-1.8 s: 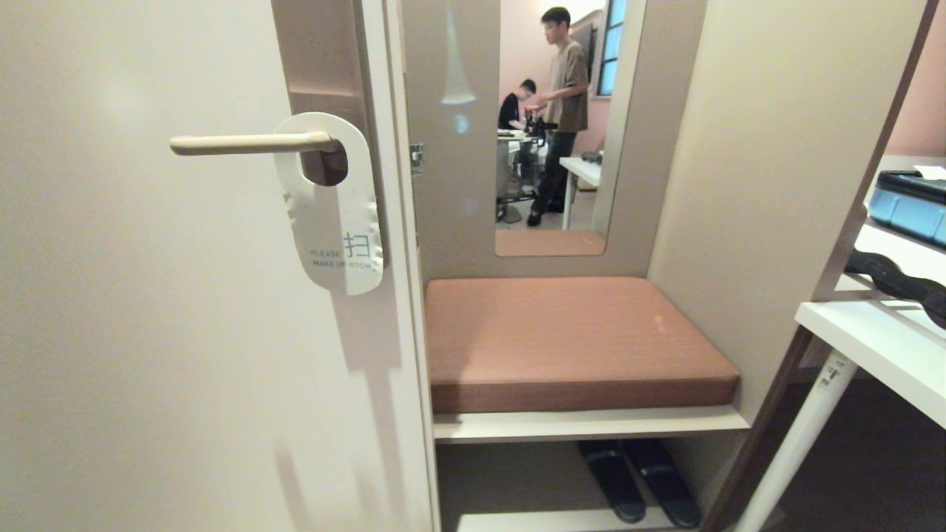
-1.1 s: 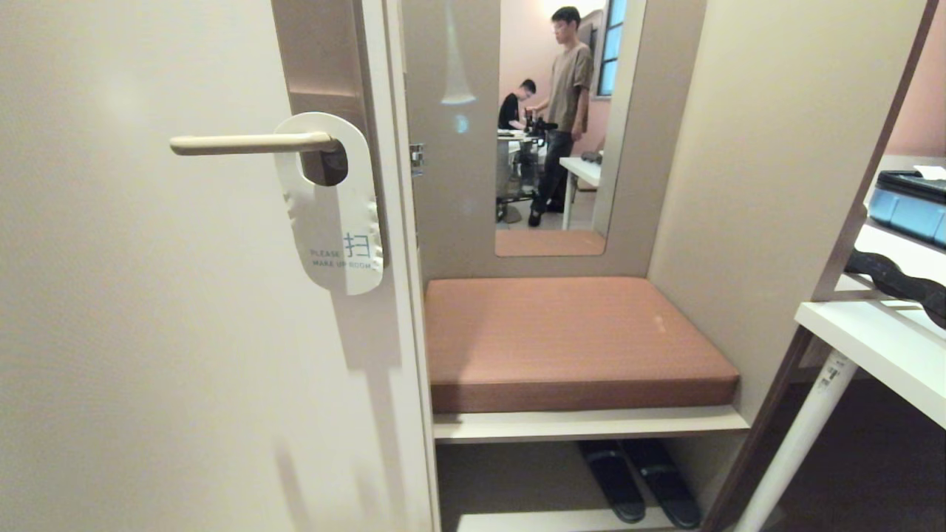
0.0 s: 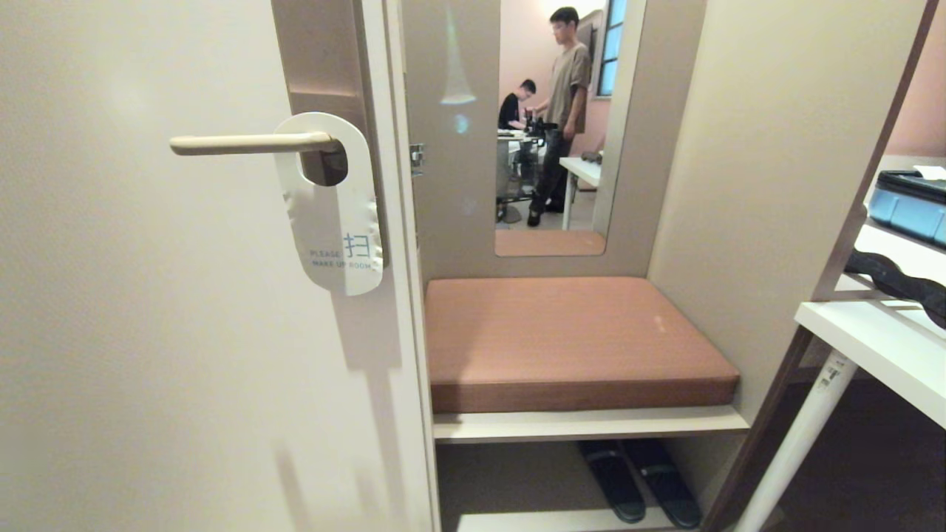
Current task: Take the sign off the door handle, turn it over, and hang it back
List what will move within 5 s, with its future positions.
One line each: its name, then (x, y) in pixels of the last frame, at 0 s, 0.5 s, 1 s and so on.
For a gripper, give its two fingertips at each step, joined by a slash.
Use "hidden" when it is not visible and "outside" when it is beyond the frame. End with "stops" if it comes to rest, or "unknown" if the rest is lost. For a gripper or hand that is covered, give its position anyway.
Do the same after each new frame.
white door hanger sign: (331, 205) (331, 205) (333, 205) (407, 205) (482, 204) stops

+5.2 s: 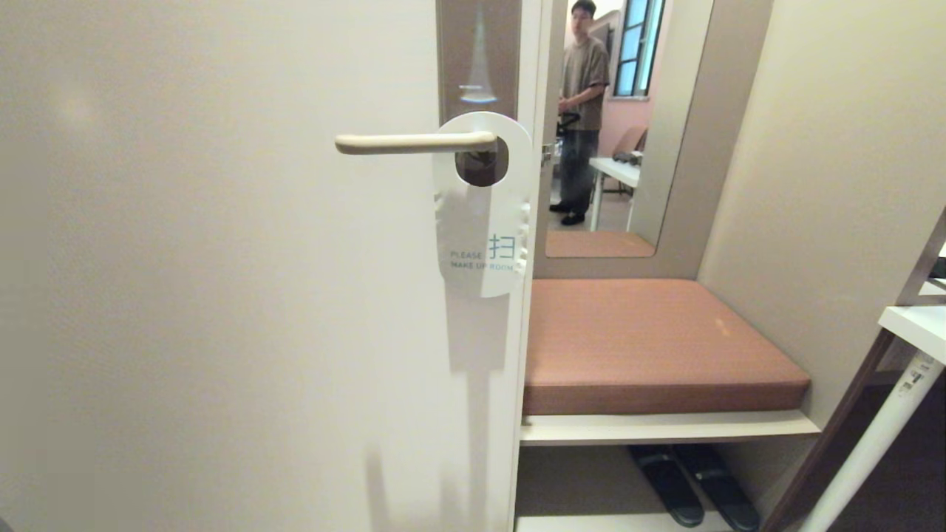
robot's right gripper: outside outside outside (879, 240)/(880, 240) (801, 217)/(802, 216) (739, 224)/(739, 223) (681, 228)/(681, 227) (647, 234)/(647, 233) (626, 238)/(626, 237) (605, 239)/(605, 238) (589, 238)/(589, 236)

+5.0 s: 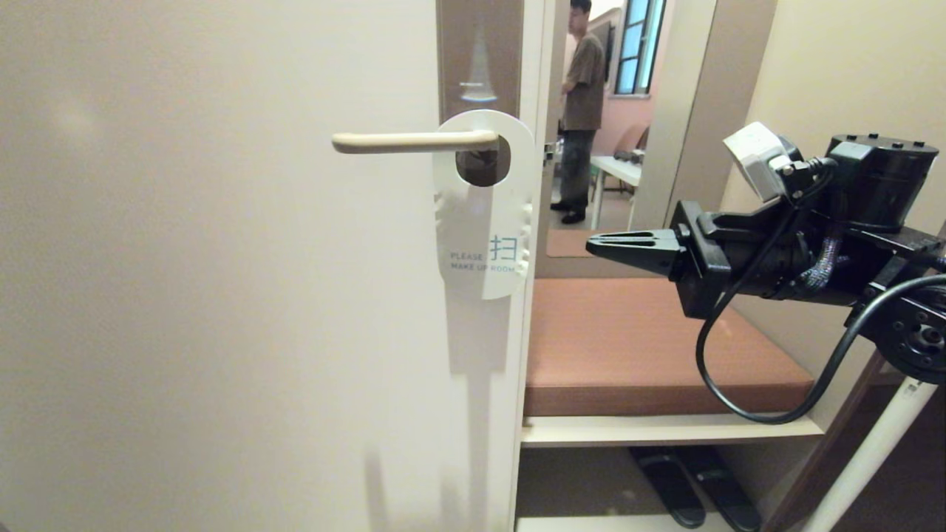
robot's right gripper: (589, 238)/(589, 236) (573, 238)/(573, 237) (566, 252)/(568, 232) (552, 265)/(556, 219) (543, 267)/(548, 210) (531, 271)/(537, 208) (520, 279)/(525, 213) (512, 276)/(518, 209) (503, 283)/(509, 214) (493, 286)/(500, 216) (488, 281)/(495, 212)

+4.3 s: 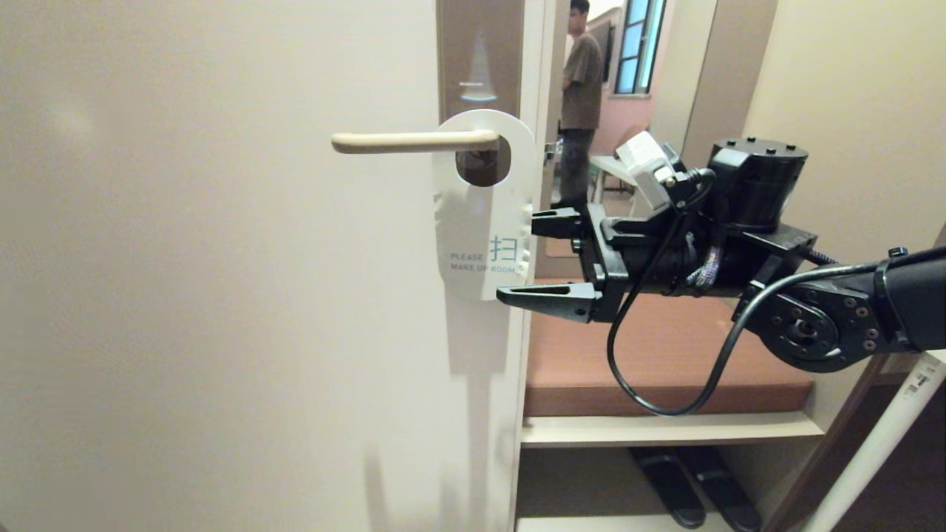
robot's right gripper: (497, 286)/(503, 216) (489, 281)/(496, 211) (482, 283)/(490, 213) (476, 285)/(484, 215) (473, 283)/(482, 213) (474, 253)/(477, 230) (475, 243)/(476, 241) (477, 238)/(478, 236) (472, 234)/(472, 232) (475, 230)/(476, 229) (475, 225)/(476, 224)

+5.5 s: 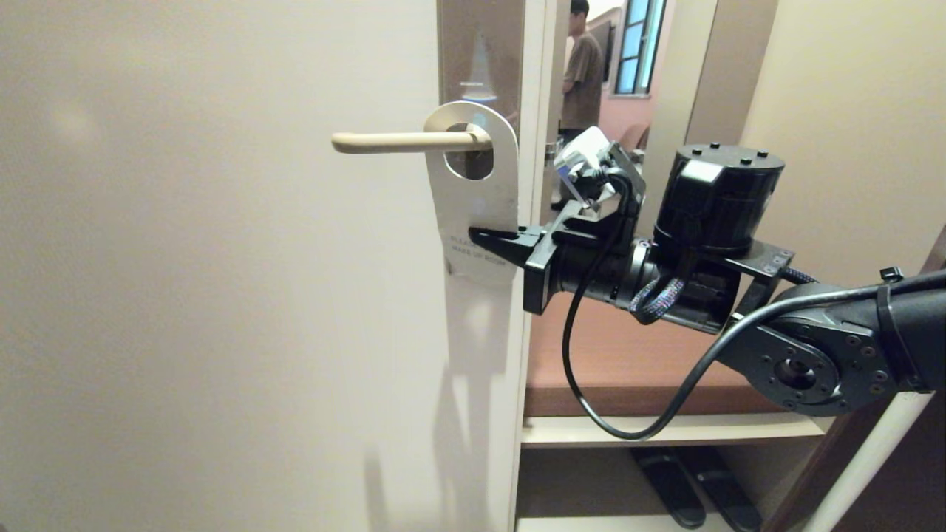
white door hanger sign: (475, 194) (477, 194) (472, 194) (467, 193) (464, 192) (472, 195) (474, 193) (457, 188) (436, 183) (420, 184) (409, 184)
robot's right gripper: (473, 223)/(475, 221) (474, 221)/(476, 219) (469, 223)/(470, 222) (467, 224)/(469, 223) (463, 225)/(465, 224) (466, 225)/(468, 224) (468, 225)/(469, 224) (450, 218)/(452, 217) (431, 218)/(433, 217) (418, 217)/(420, 216) (406, 217)/(408, 216)

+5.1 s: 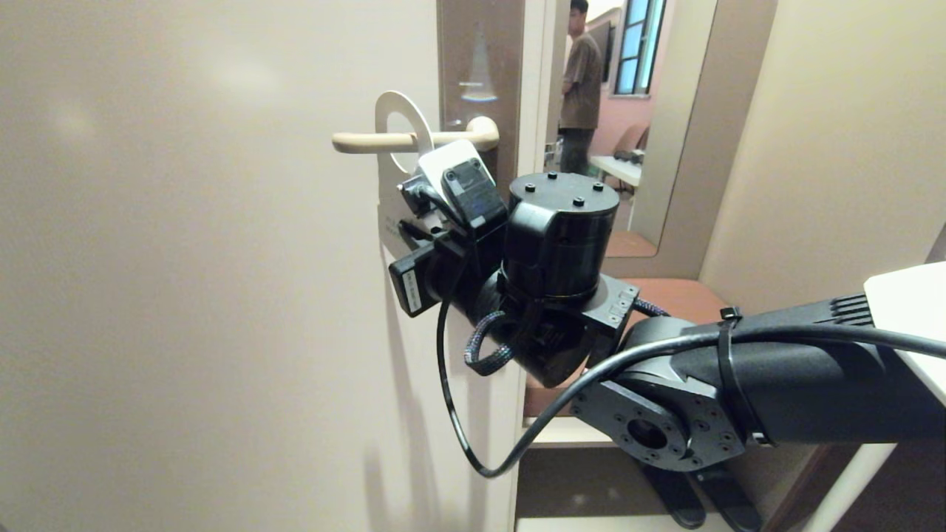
white door hanger sign: (408, 183) (390, 179) (377, 181) (365, 181) (350, 186) (340, 200) (334, 216) (359, 240) (405, 266) (473, 270) (539, 278)
robot's right gripper: (404, 216)/(406, 215) (385, 210)/(388, 209) (372, 213)/(374, 212) (363, 208)/(365, 207) (347, 217)/(349, 216) (337, 228)/(340, 226) (337, 249)/(339, 248) (359, 275)/(362, 273) (408, 305)/(410, 303) (466, 319)/(468, 316) (515, 318)/(517, 316)

